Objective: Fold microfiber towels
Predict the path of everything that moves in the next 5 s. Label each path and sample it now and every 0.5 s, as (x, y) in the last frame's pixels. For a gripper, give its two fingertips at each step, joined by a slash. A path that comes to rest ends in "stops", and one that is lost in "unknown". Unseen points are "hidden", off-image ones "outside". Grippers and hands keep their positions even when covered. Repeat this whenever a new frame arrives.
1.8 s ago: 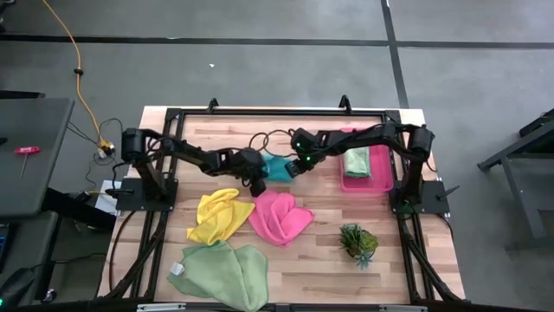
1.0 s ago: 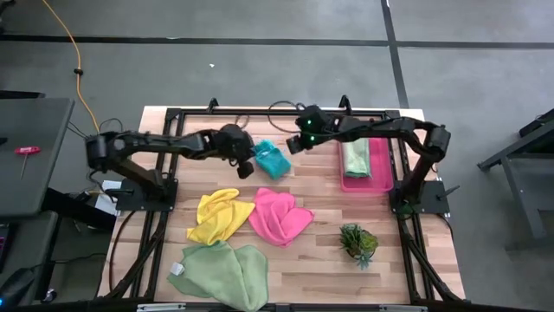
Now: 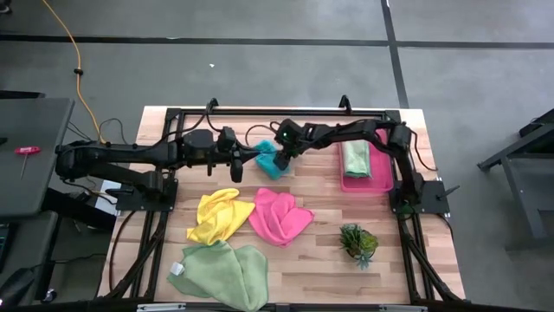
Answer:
teal towel: (272, 159) (276, 164) (287, 153) (299, 143) (325, 136) (368, 140) (362, 149) (356, 150) (353, 131) (351, 130) (350, 139)
robot's left gripper: (260, 152)/(260, 152) (258, 153)/(258, 153) (249, 149)/(249, 149) stops
robot's right gripper: (275, 163)/(281, 156) (285, 172)/(286, 171) (297, 165)/(297, 165) (300, 144)/(300, 144) (327, 136)/(327, 136) (369, 141)/(369, 141) (355, 153)/(355, 153) (357, 154)/(357, 154) (359, 146)/(359, 146) (355, 143)/(355, 143) (354, 146)/(354, 146)

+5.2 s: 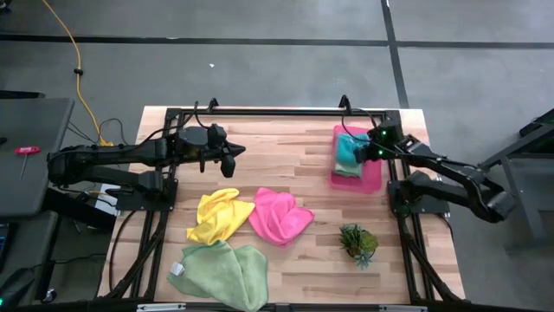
robot's right gripper: (354, 154)/(354, 154) (344, 139)/(344, 139) (352, 145)/(352, 145) (352, 152)/(352, 152) (352, 146)/(358, 145) (361, 141)/(363, 141) (359, 147)/(359, 147) (355, 139)/(355, 139) (356, 151)/(356, 151) (351, 159)/(351, 159) (364, 157)/(364, 157)

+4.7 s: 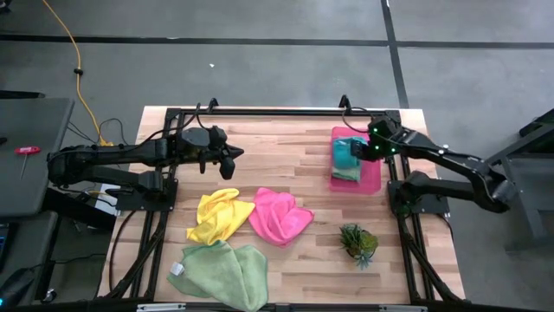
robot's left gripper: (243, 151)/(243, 151) (243, 151)/(243, 151) (243, 152)/(243, 152) (242, 152)/(242, 152) (242, 152)/(242, 152) (242, 152)/(242, 152) (246, 155)/(246, 155) (243, 149)/(244, 150) (244, 142)/(244, 144) (242, 142)/(244, 151) (219, 191)/(218, 205)
robot's right gripper: (354, 157)/(354, 157) (371, 145)/(371, 145) (364, 147)/(364, 147) (365, 143)/(365, 143) (357, 129)/(357, 129) (353, 144)/(353, 144) (338, 105)/(338, 105) (311, 135)/(311, 135) (309, 137)/(309, 137) (300, 145)/(303, 137) (295, 147)/(299, 135)

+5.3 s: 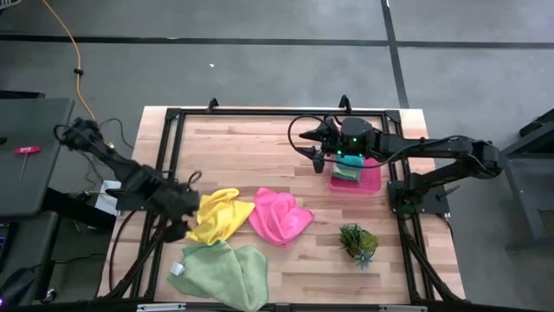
yellow towel: (220, 217) (220, 217) (220, 217) (218, 217) (215, 216) (235, 190) (249, 170) (253, 166) stops
robot's left gripper: (192, 218)/(191, 231) (189, 230)/(186, 242) (191, 227)/(188, 238) (183, 237)/(183, 238) (192, 241)/(192, 241) (238, 180)/(238, 180) (252, 137)/(252, 137) (249, 137)/(249, 137) (251, 149)/(251, 149) stops
robot's right gripper: (295, 148)/(299, 136) (296, 150)/(300, 138) (296, 150)/(301, 139) (296, 150)/(301, 140) (296, 150)/(301, 140) (296, 150)/(301, 140) (296, 149)/(301, 139) (293, 152)/(299, 142) (288, 185)/(290, 172) (285, 183)/(283, 172) (280, 175)/(279, 164)

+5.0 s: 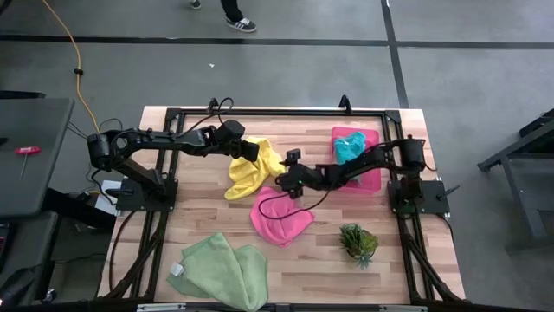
yellow towel: (253, 167) (253, 167) (252, 167) (251, 167) (251, 167) (251, 167) (250, 167) (255, 159) (262, 146) (259, 127) (259, 112)
robot's left gripper: (252, 148)/(252, 148) (252, 149)/(252, 149) (252, 148)/(252, 148) (251, 147)/(251, 147) (251, 147)/(251, 147) (250, 146)/(250, 146) (250, 145)/(250, 146) (250, 142)/(250, 142) (237, 124)/(237, 124) (216, 107)/(216, 107) (210, 81)/(210, 81)
robot's right gripper: (280, 175)/(279, 164) (275, 171)/(274, 159) (275, 165)/(276, 160) (279, 166)/(280, 163) (279, 163)/(280, 160) (277, 163)/(278, 160) (274, 164)/(275, 161) (275, 159)/(275, 159) (290, 121)/(290, 121) (297, 103)/(297, 103) (303, 81)/(303, 81)

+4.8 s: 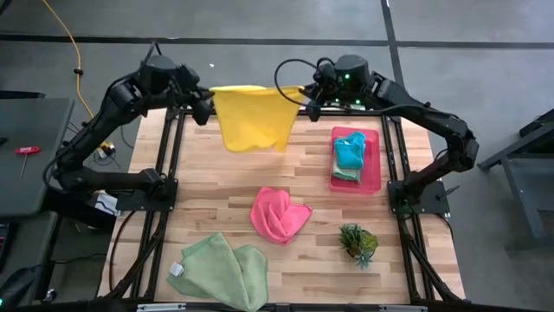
yellow towel: (256, 116) (262, 106) (266, 105) (269, 103) (268, 115) (266, 130) (264, 145) (266, 158) (267, 159) (266, 156) (266, 154)
robot's left gripper: (213, 93)/(213, 93) (209, 81)/(209, 81) (216, 87)/(216, 87) (223, 81)/(223, 81) (216, 70)/(216, 70) (219, 130)/(219, 130) (218, 169)/(218, 169) (222, 196)/(222, 196) (225, 161)/(225, 161) (230, 149)/(230, 149) (233, 142)/(233, 142)
robot's right gripper: (300, 90)/(300, 90) (306, 84)/(306, 84) (311, 83)/(311, 83) (316, 74)/(316, 74) (312, 72)/(312, 72) (304, 107)/(304, 107) (299, 163)/(299, 163) (302, 191)/(302, 191) (304, 158)/(304, 158) (299, 151)/(299, 151) (303, 140)/(303, 140)

